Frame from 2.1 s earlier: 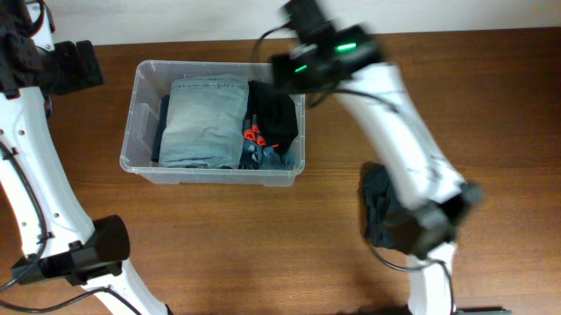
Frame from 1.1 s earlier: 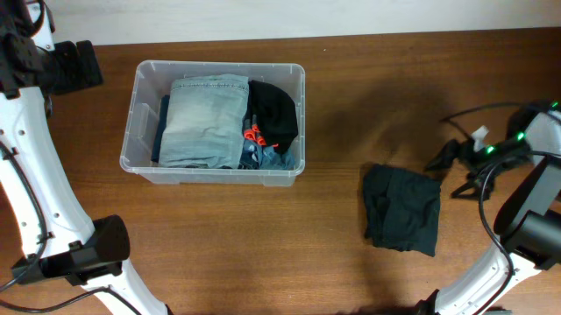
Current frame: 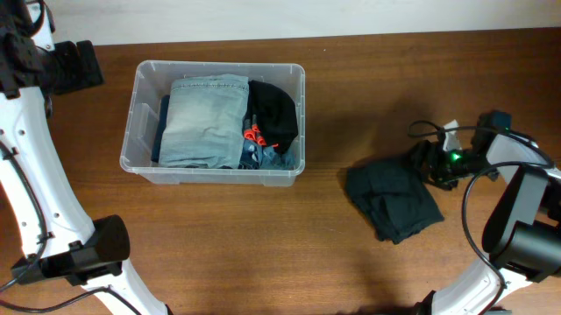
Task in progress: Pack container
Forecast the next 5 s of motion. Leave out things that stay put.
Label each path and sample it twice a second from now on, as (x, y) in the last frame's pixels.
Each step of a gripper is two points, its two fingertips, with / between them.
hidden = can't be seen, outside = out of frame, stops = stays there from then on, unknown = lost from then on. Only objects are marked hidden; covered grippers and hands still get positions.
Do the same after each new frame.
dark folded garment: (393, 197) (393, 197) (393, 197) (392, 194) (389, 177) (390, 177) (388, 176) (378, 172) (372, 159) (350, 124) (299, 116)
robot's right gripper: (398, 162)/(416, 176) (407, 144)/(426, 155) (375, 160)/(398, 164) (371, 181)/(381, 184) (391, 137)/(406, 150) (407, 130)/(435, 150) (406, 174)/(434, 191) (381, 184)/(392, 191) (388, 178)/(389, 179) (339, 77)/(339, 77) (257, 85)/(257, 85)

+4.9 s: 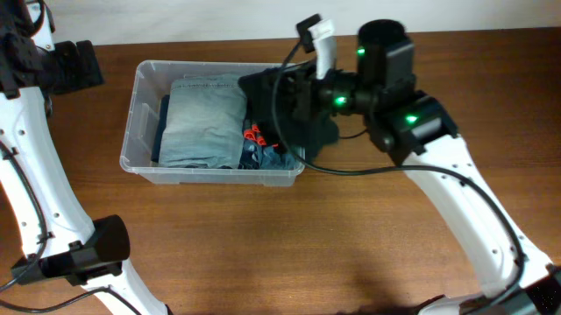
dark folded garment: (291, 112) (323, 128) (284, 127) (246, 127) (219, 121) (237, 89) (229, 74) (202, 72) (186, 81) (203, 97) (219, 114)
robot's right gripper: (262, 82)/(262, 82) (340, 92)/(340, 92) outside (222, 42)/(222, 42) (209, 30)/(209, 29) outside outside (152, 39)/(152, 39) (128, 48)/(128, 48) (226, 59)/(227, 59) (252, 67)/(253, 67)

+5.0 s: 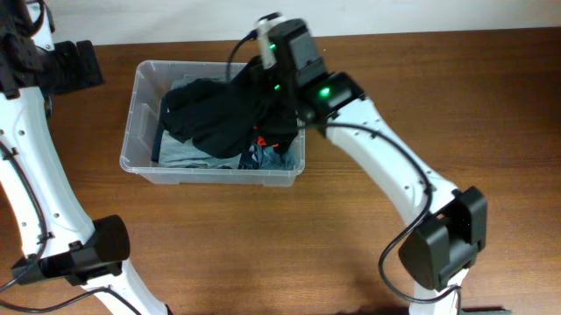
robot's left gripper: (38, 85)/(95, 69) (38, 85)/(95, 69) (38, 85)/(95, 69) (38, 85)/(95, 69) (38, 85)/(95, 69) (38, 85)/(95, 69) (38, 85)/(95, 69) (38, 85)/(95, 69) (38, 85)/(95, 69) (43, 63)/(103, 52) (107, 154)/(161, 153)
robot's right gripper: (252, 67)/(253, 67) (210, 140)/(233, 117) (243, 82)/(286, 49) (374, 63)/(423, 50) (453, 78)/(516, 61) (424, 174)/(481, 156) (399, 211)/(446, 203) (390, 215)/(434, 208) stops

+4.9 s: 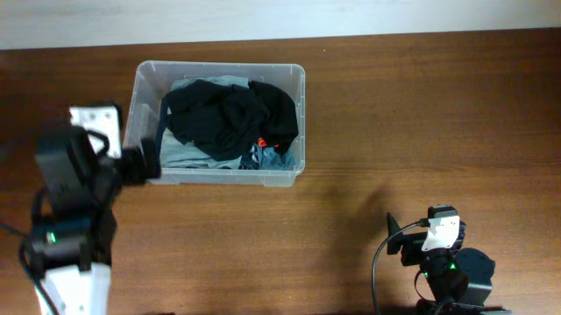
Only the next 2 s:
robot's left gripper: (96, 140)/(150, 136) (141, 197)/(191, 203) (151, 204)/(198, 210) stops

